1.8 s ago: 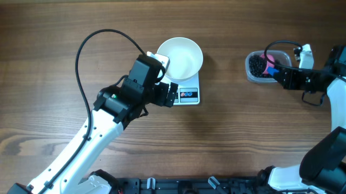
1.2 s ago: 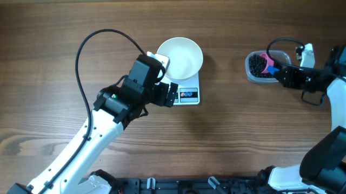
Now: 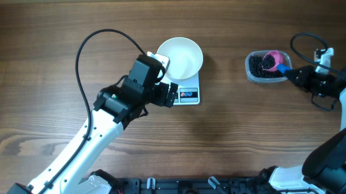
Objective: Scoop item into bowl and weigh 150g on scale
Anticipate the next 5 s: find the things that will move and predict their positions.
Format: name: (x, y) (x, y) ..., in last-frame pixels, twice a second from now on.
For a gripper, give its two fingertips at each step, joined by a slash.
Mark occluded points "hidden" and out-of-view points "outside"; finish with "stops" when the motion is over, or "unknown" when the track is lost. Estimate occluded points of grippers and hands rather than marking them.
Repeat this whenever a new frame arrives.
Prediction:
pink scoop with blue handle: (274, 63) (285, 54) (270, 45) (226, 40) (204, 42) (194, 39) (192, 40) (190, 40) (191, 33) (215, 23) (246, 43)
right gripper: (287, 69)/(284, 73) (300, 66)/(297, 70) (288, 58)/(285, 62) (248, 50)/(245, 54) (222, 51)/(220, 55) (211, 49)/(208, 53) (210, 50)/(207, 54) (208, 51)/(206, 54) (207, 45)/(205, 48) (229, 37)/(226, 41) (253, 54)/(251, 57)

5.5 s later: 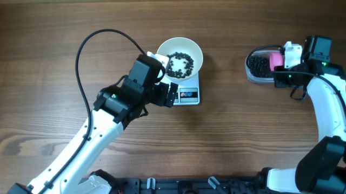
pink scoop with blue handle: (276, 63) (273, 64) (270, 64) (268, 65) (268, 65) (269, 65) (269, 63) (270, 61) (272, 59) (275, 60) (271, 56)
right gripper: (277, 71)/(275, 74) (275, 71)/(272, 74) (273, 72)/(270, 76) (273, 74)/(269, 78) (274, 74)/(270, 78) (275, 74)/(272, 78) (276, 72)/(273, 77) (280, 71)/(276, 75) (282, 69)/(279, 73) (284, 69)/(281, 73) (283, 66)/(279, 71)

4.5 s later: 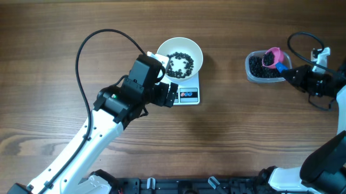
pink scoop with blue handle: (275, 60) (271, 56) (262, 44) (237, 33) (200, 38) (187, 43) (185, 46) (186, 47) (188, 45) (188, 40) (220, 27)
right gripper: (284, 69)/(281, 73) (283, 66)/(279, 71) (277, 57)/(273, 62) (256, 49)/(253, 54) (219, 50)/(216, 55) (203, 54)/(200, 59) (201, 58)/(198, 61) (202, 59)/(200, 62) (203, 58)/(201, 61) (204, 53)/(202, 57) (235, 45)/(231, 48)

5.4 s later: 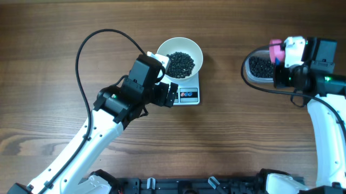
pink scoop with blue handle: (277, 53) (273, 57) (269, 60) (266, 63) (265, 64) (265, 64) (266, 64) (267, 63) stops
right gripper: (279, 64)/(276, 66) (275, 67)/(272, 69) (271, 71)/(267, 73) (268, 73)/(265, 75) (270, 74)/(266, 77) (272, 74)/(268, 77) (273, 73)/(270, 77) (275, 73)/(272, 77) (276, 72)/(273, 76) stops

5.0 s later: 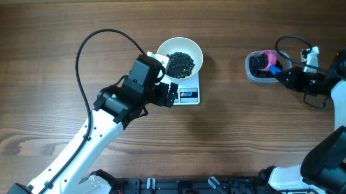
pink scoop with blue handle: (269, 62) (278, 55) (276, 48) (252, 46) (217, 47) (182, 47) (183, 46) (184, 44) (185, 42) (188, 34) (191, 27)
right gripper: (278, 71)/(275, 75) (290, 68)/(286, 72) (290, 63)/(286, 67) (267, 61)/(264, 64) (233, 59)/(230, 63) (200, 58)/(197, 62) (200, 57)/(198, 61) (201, 57)/(198, 60) (201, 55)/(199, 59) (203, 50)/(200, 53) (205, 44)/(202, 47)

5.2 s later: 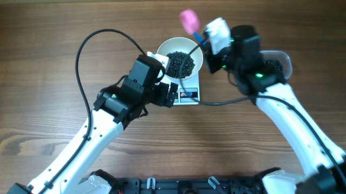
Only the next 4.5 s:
pink scoop with blue handle: (192, 24) (276, 18) (281, 27) (272, 31) (274, 32) (279, 48) (278, 59) (272, 63) (266, 65) (265, 67)
right gripper: (205, 41)/(202, 45) (278, 41)/(274, 42) (283, 45)/(279, 47) (277, 48)/(273, 49) (280, 49)/(276, 51) (286, 60)/(282, 63) (285, 67)/(282, 70) (278, 72)/(275, 75) (273, 75)/(270, 79) (275, 77)/(271, 80)

